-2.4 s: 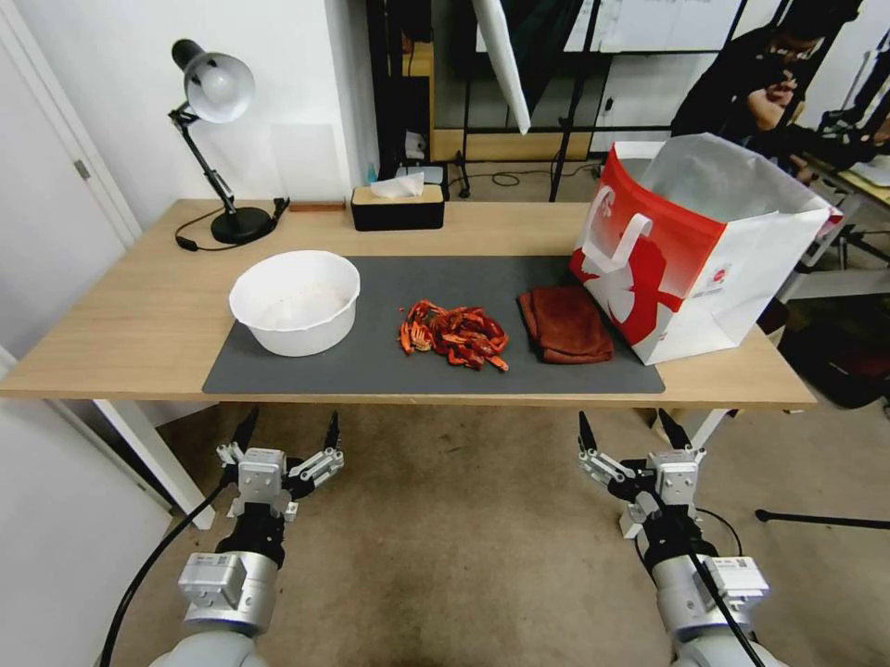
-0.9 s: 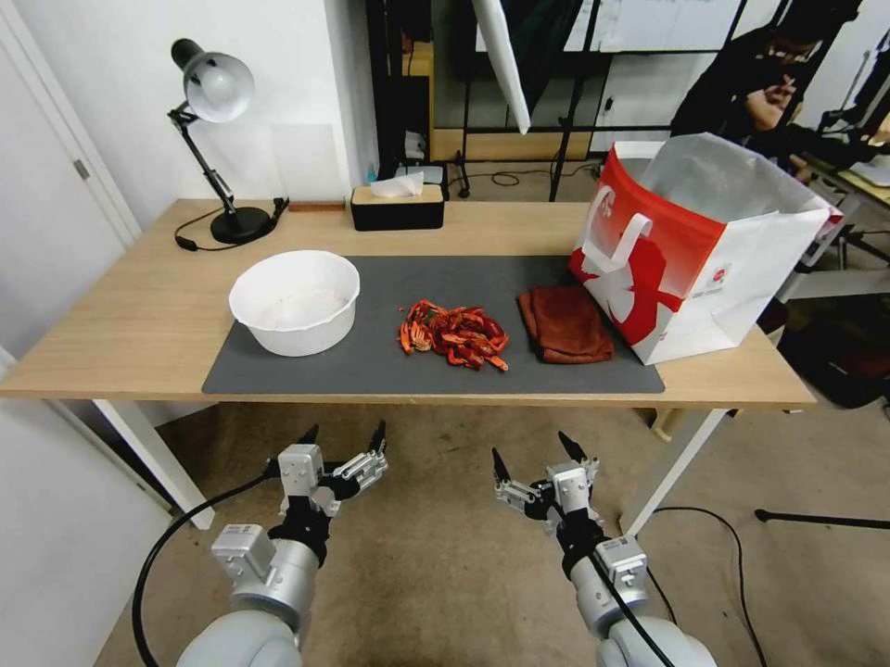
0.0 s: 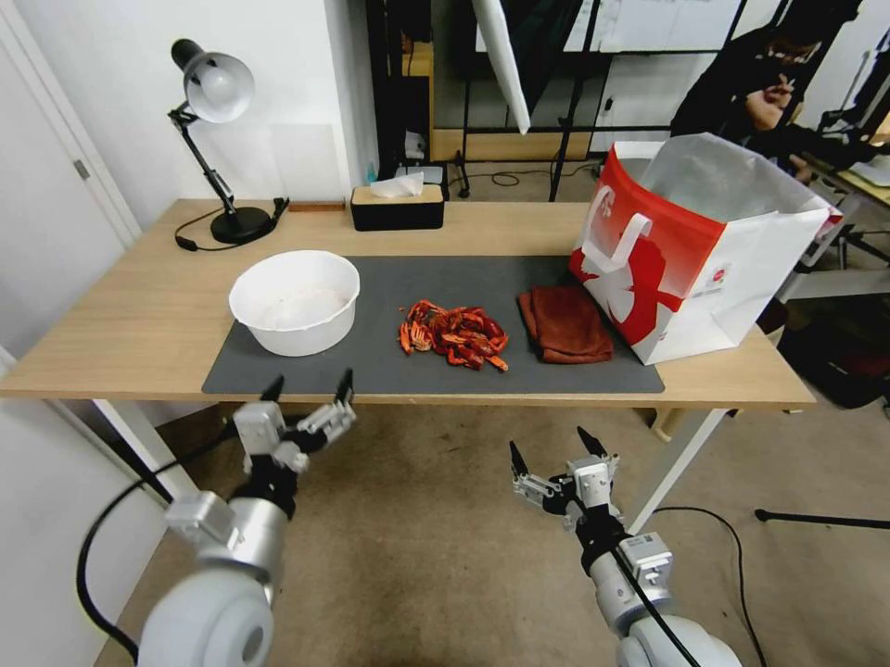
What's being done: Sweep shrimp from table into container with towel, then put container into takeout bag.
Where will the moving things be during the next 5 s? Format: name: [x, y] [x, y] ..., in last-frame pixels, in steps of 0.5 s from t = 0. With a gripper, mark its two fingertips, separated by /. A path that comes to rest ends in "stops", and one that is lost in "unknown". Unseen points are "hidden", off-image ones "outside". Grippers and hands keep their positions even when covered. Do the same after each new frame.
white plastic bowl: [295, 302] [295, 302] [295, 302] [295, 302] [295, 302] [295, 302] [295, 302] [295, 302] [298, 304] [328, 353] [371, 427]
robot's left gripper: [283, 382]/[348, 375] [227, 302]/[291, 306] [259, 266]/[308, 300] [264, 285]/[284, 343] [284, 296]/[285, 354] [301, 300]/[288, 355] [296, 323]/[285, 350] [283, 348]/[283, 348] [281, 351]/[281, 351] [318, 396]/[317, 396] [321, 479]/[321, 480]
robot's right gripper: [578, 429]/[513, 444] [569, 432]/[505, 448] [563, 438]/[500, 455] [549, 437]/[488, 455] [552, 441]/[490, 460] [557, 444]/[495, 462] stops

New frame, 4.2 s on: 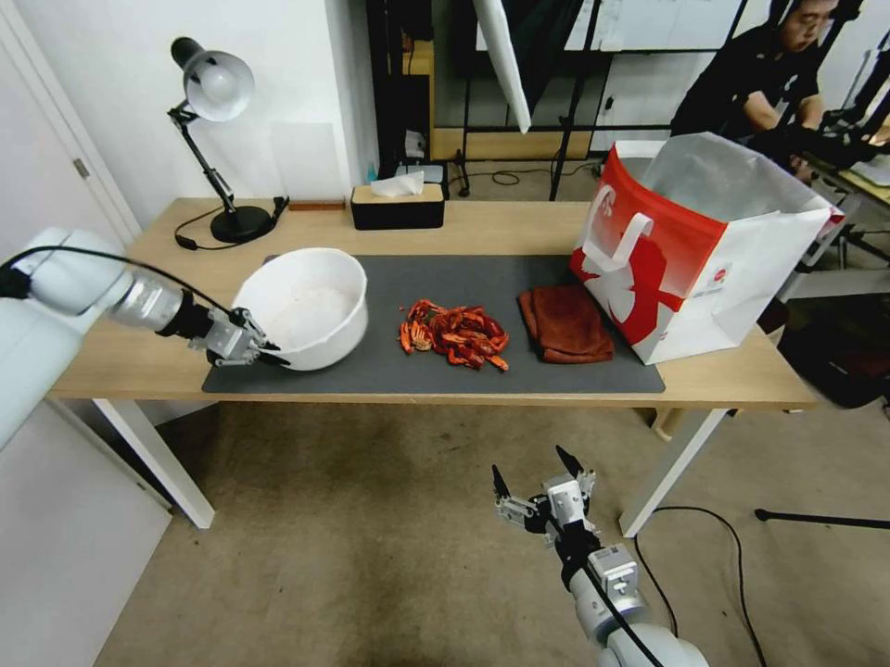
white plastic bowl: [302, 308] [345, 382] [374, 455] [380, 506] [384, 476] [402, 453] [412, 442] [417, 445] [423, 449] stops
robot's left gripper: [290, 365]/[290, 365] [336, 437]/[336, 437] [317, 506]/[316, 506] [322, 557]/[322, 557] [340, 523]/[340, 523] [365, 499]/[365, 499] [375, 487]/[374, 487] [377, 490]/[377, 490] stops
robot's right gripper: [556, 448]/[495, 467] [556, 451]/[494, 470] [559, 449]/[496, 467] [561, 450]/[497, 469] [595, 419]/[525, 437] [633, 363]/[558, 370] [618, 338]/[554, 340] [618, 308]/[558, 308] [605, 318]/[549, 319] [595, 328]/[548, 328] [578, 333]/[564, 332]

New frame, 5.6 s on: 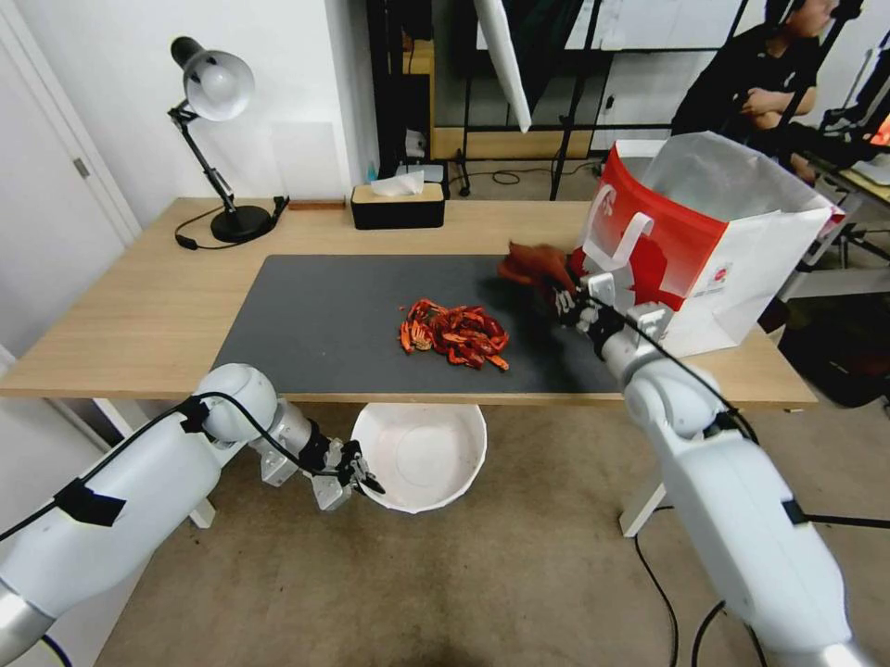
white plastic bowl: [419, 449] [426, 450] [437, 452] [449, 448] [453, 445] [450, 441] [448, 438] [448, 437] [444, 434] stops
reddish-brown towel: [544, 275] [506, 281] [496, 297] [492, 305] [486, 317] [484, 328] [480, 337] [475, 346] [471, 358] [463, 375] [460, 386]
pile of red shrimp: [453, 333] [453, 333] [453, 333] [453, 335] [449, 340] [444, 347] [439, 355] [434, 364] [426, 374] [419, 382] [417, 388]
robot's left gripper: [380, 490]/[379, 490] [386, 491]/[386, 491] [399, 493]/[399, 493] [411, 487]/[410, 487] [413, 486]/[413, 486] [410, 482]/[410, 483] [409, 480]/[409, 480] [409, 476]/[409, 476] [408, 474]/[408, 475] stops
robot's right gripper: [556, 274]/[552, 275] [519, 279]/[516, 281] [510, 301]/[507, 304] [507, 312]/[505, 314] [501, 329]/[498, 332] [499, 341]/[496, 343] [498, 350]/[495, 353] [492, 359]/[489, 361] [490, 370]/[487, 373] [483, 391]/[479, 394] [479, 403]/[476, 406]

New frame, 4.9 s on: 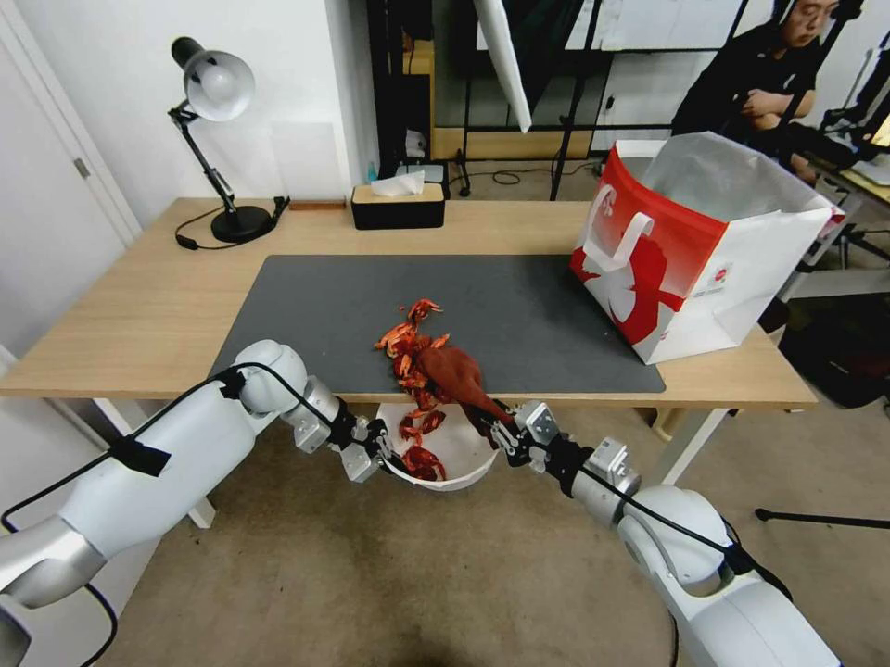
white plastic bowl: [439, 431] [437, 429] [432, 428] [423, 428] [411, 428] [405, 430] [400, 432] stops
reddish-brown towel: [460, 385] [457, 392] [451, 385] [451, 346] [456, 292] [443, 286] [424, 292] [413, 310] [405, 325] [396, 334] [390, 340]
pile of red shrimp: [417, 386] [418, 392] [418, 396] [414, 395] [410, 394] [407, 395] [405, 396] [400, 400] [397, 404] [395, 409] [395, 412]
robot's left gripper: [404, 471]/[404, 471] [402, 469]/[402, 469] [399, 466]/[399, 467] [386, 470]/[385, 470] [374, 470]/[374, 470] [368, 475]/[368, 475] [368, 475]/[368, 475] [363, 476]/[362, 476] [361, 475]/[361, 475] [359, 473]/[358, 474] [366, 476]/[366, 477]
robot's right gripper: [479, 401]/[476, 404] [479, 409]/[476, 412] [477, 417]/[474, 421] [479, 325]/[475, 327] [472, 273]/[470, 275] [456, 280]/[454, 282] [445, 284]/[443, 286] [432, 318]/[431, 320] [428, 335]/[427, 338] [419, 345]/[418, 348] [414, 349]/[413, 352]

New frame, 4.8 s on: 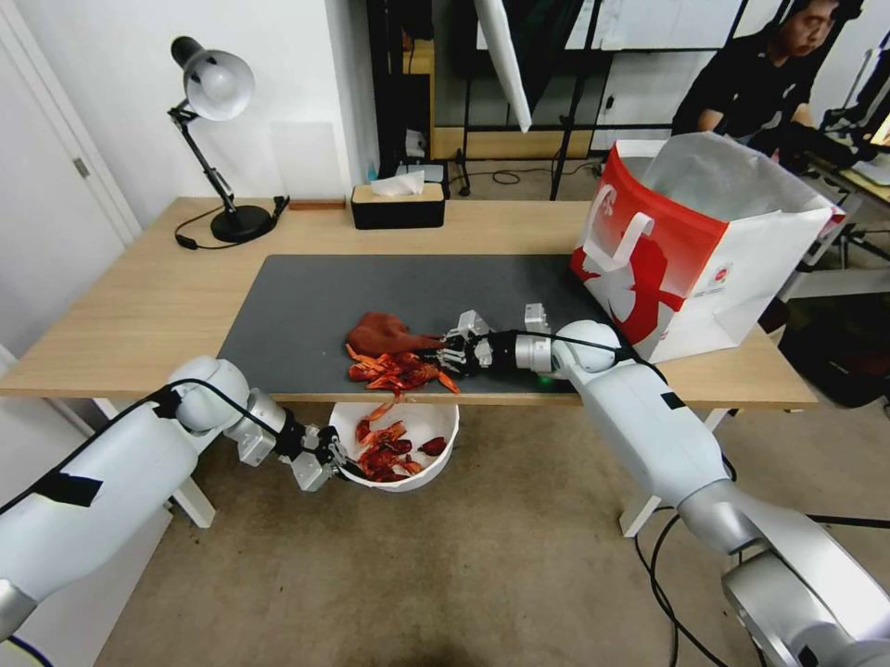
white plastic bowl: [394, 431] [402, 431] [399, 431] [394, 429] [391, 427] [388, 427] [383, 427] [376, 428] [373, 432] [375, 439] [378, 445]
reddish-brown towel: [391, 338] [389, 343] [385, 354] [383, 363] [382, 374] [378, 385] [371, 400] [368, 389] [382, 330] [438, 303] [489, 297]
pile of red shrimp: [394, 411] [396, 414] [392, 428] [387, 435] [385, 443] [384, 445] [380, 446] [375, 446] [373, 449] [375, 455] [377, 460]
robot's left gripper: [362, 477]/[362, 477] [370, 476]/[370, 476] [367, 475]/[367, 475] [361, 474]/[361, 475] [356, 471]/[356, 472] [352, 470]/[352, 471] [350, 473]/[350, 473] [345, 476]/[344, 476] [342, 482]/[342, 482] [343, 488]/[343, 489] [348, 495]/[347, 495]
robot's right gripper: [415, 348]/[414, 351] [414, 353]/[413, 356] [411, 365]/[409, 368] [406, 373]/[405, 376] [409, 383]/[408, 387] [405, 398]/[405, 402] [397, 409]/[396, 412] [389, 391]/[388, 394] [395, 351]/[394, 353] [459, 292]/[456, 292] [515, 296]/[511, 296]

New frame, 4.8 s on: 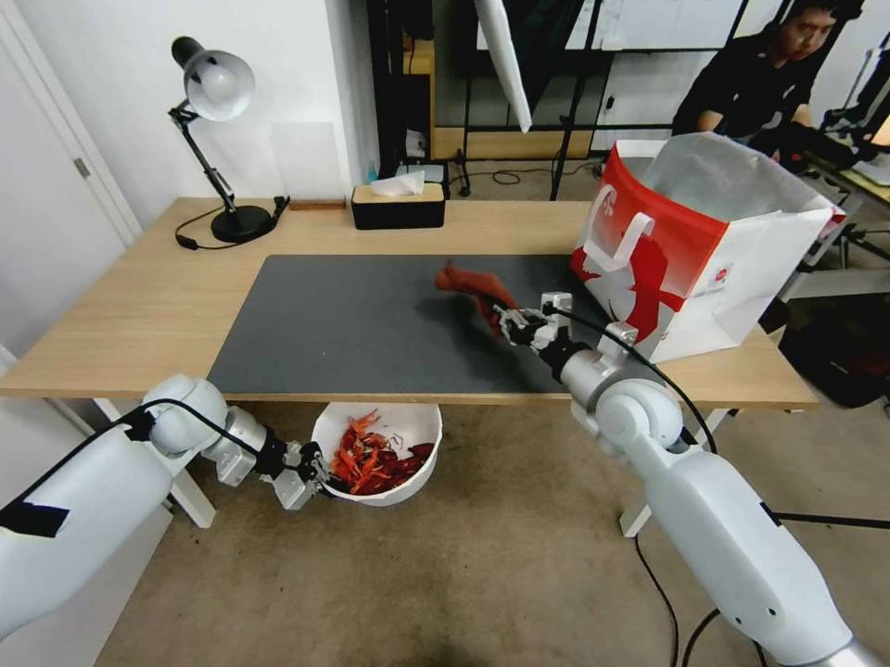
white plastic bowl: [377, 443] [379, 447] [380, 451] [379, 455] [377, 458] [378, 468] [379, 495] [391, 449] [405, 385] [426, 320] [476, 252]
reddish-brown towel: [478, 293] [504, 303] [531, 313] [542, 320] [544, 326] stops
pile of red shrimp: [377, 459] [377, 463] [378, 467] [377, 471] [376, 475] [377, 485] [377, 514] [390, 471] [406, 409] [428, 347] [473, 282]
robot's left gripper: [346, 492]/[346, 492] [351, 500]/[351, 500] [349, 501]/[349, 501] [349, 505]/[349, 505] [344, 510]/[344, 511] [345, 516]/[345, 516] [342, 541]/[342, 541] [340, 574]/[340, 574] [376, 522]/[376, 522] [397, 391]/[397, 391] [460, 322]/[460, 322]
robot's right gripper: [491, 296]/[488, 296] [546, 308]/[542, 309] [560, 316]/[539, 318] [579, 307]/[525, 314] [567, 314]/[508, 324] [582, 368]/[520, 380] [587, 400]/[523, 411] [609, 435]/[545, 442] [607, 450]/[542, 459] [594, 463]/[528, 474] [588, 461]/[522, 472]

